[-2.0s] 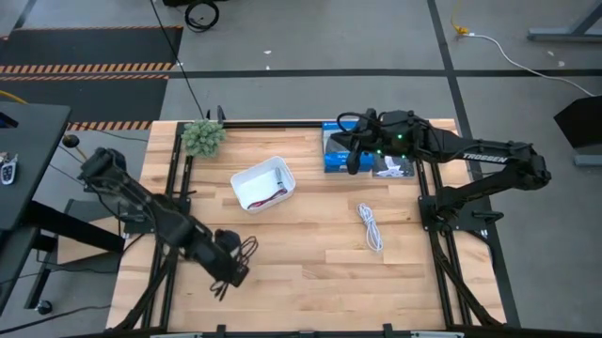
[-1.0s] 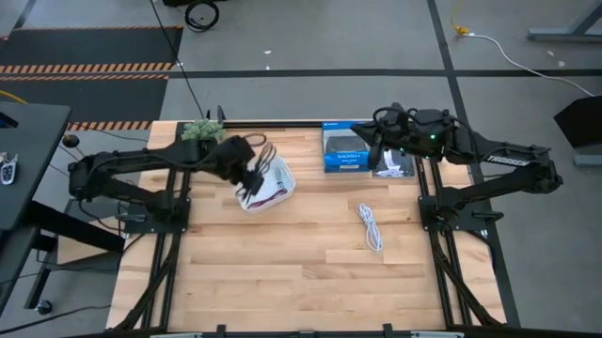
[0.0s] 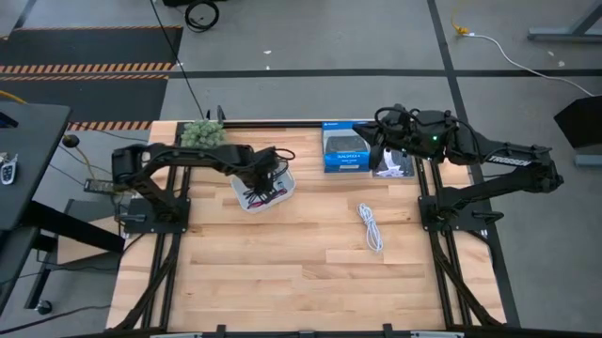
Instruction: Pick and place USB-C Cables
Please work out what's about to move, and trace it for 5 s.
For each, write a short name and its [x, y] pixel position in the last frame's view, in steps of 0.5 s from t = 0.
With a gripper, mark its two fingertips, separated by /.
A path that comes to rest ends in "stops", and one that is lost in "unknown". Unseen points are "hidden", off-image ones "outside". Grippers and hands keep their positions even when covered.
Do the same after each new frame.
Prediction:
white coiled cable: [371, 227] [371, 227] [371, 227] [371, 227] [371, 227] [371, 227] [372, 226] [367, 215] [348, 188] [329, 157] [317, 161]
robot's left gripper: [262, 185]/[266, 189] [258, 190]/[263, 195] [259, 182]/[267, 191] [277, 176]/[283, 183] [280, 164]/[285, 172] [283, 161]/[287, 168] [283, 162]/[287, 169] [285, 162]/[288, 170] [291, 163]/[294, 176] [304, 154]/[305, 169] [314, 158]/[314, 173]
robot's right gripper: [353, 127]/[353, 127] [354, 129]/[354, 129] [354, 129]/[354, 129] [360, 152]/[361, 151] [357, 184]/[364, 179] [362, 215]/[373, 206] [366, 223]/[374, 215] [360, 213]/[364, 210] [336, 176]/[338, 172] [329, 150]/[329, 144] [317, 153]/[317, 148]

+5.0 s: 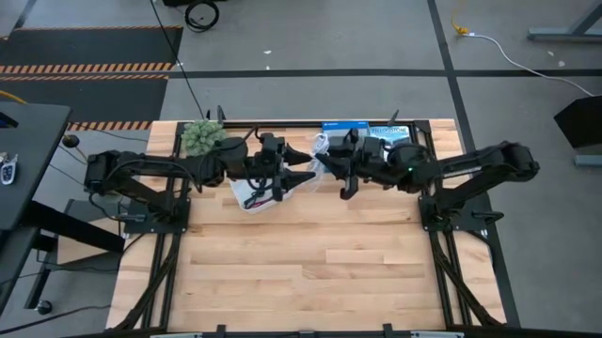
white coiled cable: [317, 161] [309, 160] [305, 158] [292, 161] [270, 172] [261, 180] [259, 181] stops
robot's left gripper: [314, 158]/[314, 173] [314, 161]/[314, 173] [314, 170]/[314, 171] [298, 160]/[298, 161] [268, 178]/[269, 179] [256, 186]/[257, 188] [251, 182]/[253, 185] [259, 169]/[265, 179] [255, 188]/[256, 189] [262, 179]/[262, 180] [258, 178]/[258, 178]
robot's right gripper: [317, 153]/[317, 148] [308, 154]/[309, 148] [310, 155]/[310, 145] [325, 143]/[329, 128] [334, 135]/[339, 121] [333, 135]/[339, 121] [333, 134]/[339, 120] [332, 133]/[338, 120] [331, 135]/[336, 123] [331, 135]/[337, 122] [353, 134]/[357, 124]

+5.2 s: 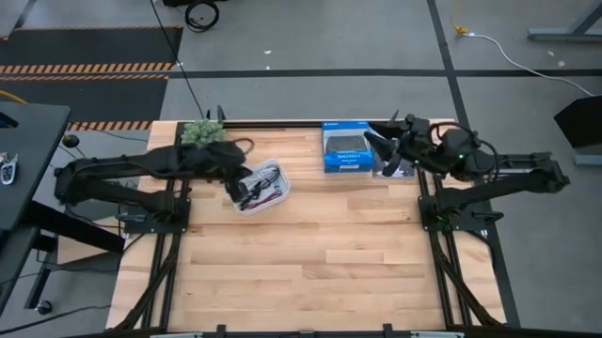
robot's left gripper: [252, 174]/[252, 174] [233, 157]/[233, 157] [218, 142]/[218, 142] [217, 152]/[217, 152] [216, 160]/[216, 160] [229, 168]/[229, 168] [232, 173]/[232, 173] [237, 185]/[237, 185] stops
robot's right gripper: [364, 132]/[368, 124] [395, 130]/[398, 124] [417, 128]/[418, 125] [422, 133]/[423, 129] [396, 150]/[397, 148] [384, 160]/[384, 160] stops

